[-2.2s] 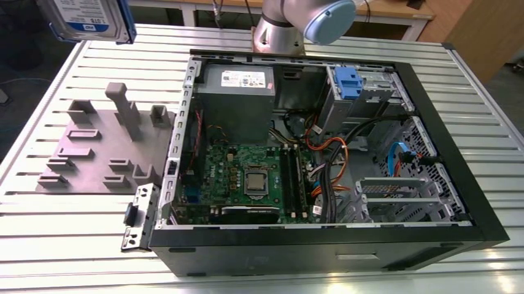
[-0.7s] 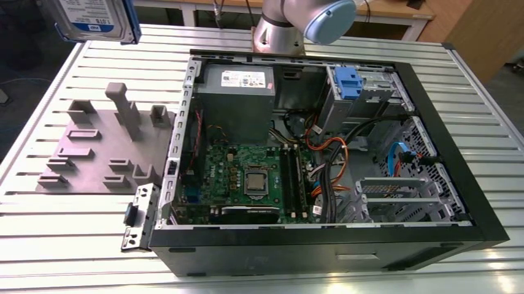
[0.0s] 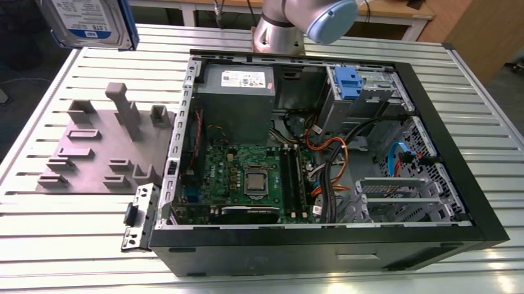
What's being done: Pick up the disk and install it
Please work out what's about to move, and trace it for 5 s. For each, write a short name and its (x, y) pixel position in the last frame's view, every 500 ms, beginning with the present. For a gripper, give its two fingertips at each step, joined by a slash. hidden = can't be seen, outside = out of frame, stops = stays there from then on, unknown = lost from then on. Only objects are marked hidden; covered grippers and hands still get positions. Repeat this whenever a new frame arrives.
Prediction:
hard disk in blue caddy: (88, 11) (93, 13) (103, 14) (119, 15) (125, 15) (129, 16) (127, 17) (131, 18) (134, 19) (135, 21) (140, 22)

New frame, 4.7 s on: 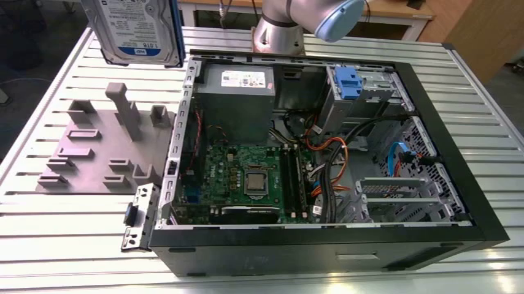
hard disk in blue caddy: (136, 21) (144, 22) (151, 22) (159, 22) (159, 22) (158, 23) (158, 23) (158, 24) (164, 25) (169, 26) (169, 29)

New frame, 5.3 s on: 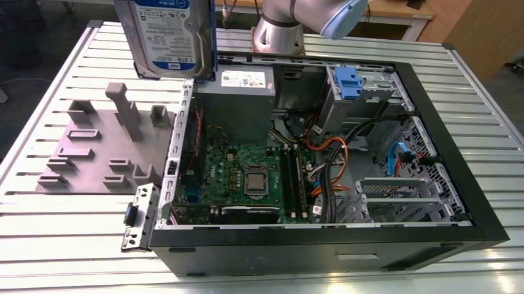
hard disk in blue caddy: (169, 30) (177, 31) (184, 31) (188, 32) (189, 32) (189, 32) (191, 32) (200, 33) (209, 34) (218, 35) (231, 36)
gripper: outside outside outside outside outside outside outside/(154, 0) outside/(155, 2) outside/(166, 4) outside/(182, 6) outside/(200, 8)

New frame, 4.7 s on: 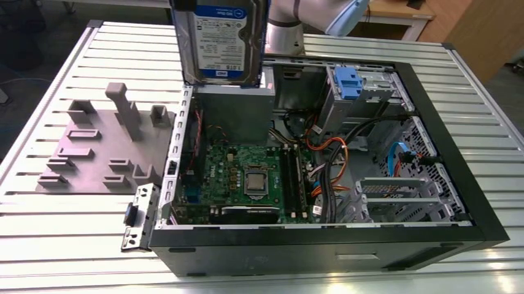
hard disk in blue caddy: (221, 35) (237, 36) (252, 37) (266, 38) (271, 40) (276, 42) (278, 43) (278, 43) (278, 44) (279, 46) (279, 50)
gripper: outside/(189, 7) outside/(208, 9) outside/(225, 11) (240, 2)/(240, 13) (245, 5)/(244, 17) (248, 9)/(248, 21) (251, 11)/(251, 23) (251, 11)/(251, 23) (251, 11)/(252, 23) (252, 13)/(252, 26) (252, 19)/(252, 31)

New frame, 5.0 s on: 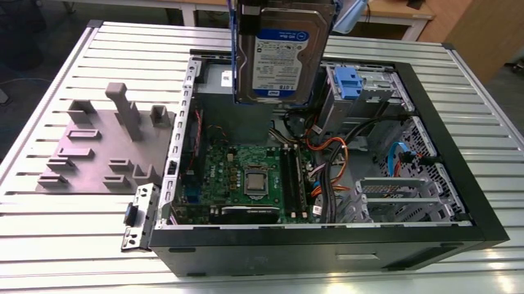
hard disk in blue caddy: (279, 50) (281, 54) (283, 57) (285, 57) (288, 58) (290, 59) (291, 61) (291, 64) (292, 68) (294, 73) (299, 76)
gripper: (252, 19)/(252, 31) (252, 24)/(252, 37) (256, 26)/(256, 40) (262, 27)/(262, 40) (262, 27)/(263, 40) (262, 27)/(263, 41) (262, 29)/(263, 43) (263, 32)/(263, 46) (263, 37)/(264, 51) (263, 42)/(264, 57) (267, 44)/(268, 60)

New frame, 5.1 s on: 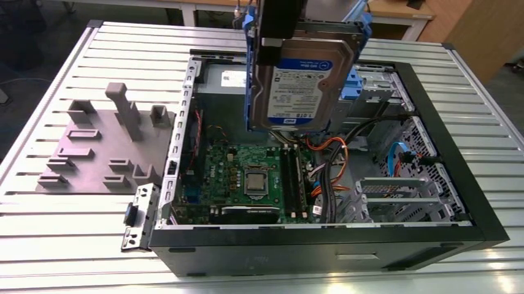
hard disk in blue caddy: (300, 77) (309, 78) (313, 78) (313, 78) (315, 82) (317, 87) (319, 91) (330, 94) (347, 96) (354, 97) (356, 97)
gripper: (269, 45)/(270, 60) (282, 46)/(283, 61) (283, 46)/(285, 62) (283, 46)/(285, 62) (283, 46)/(285, 62) (283, 50)/(285, 67) (286, 60)/(288, 77) (298, 64)/(302, 81) (317, 67)/(321, 84) (323, 69)/(328, 86) (323, 69)/(328, 86)

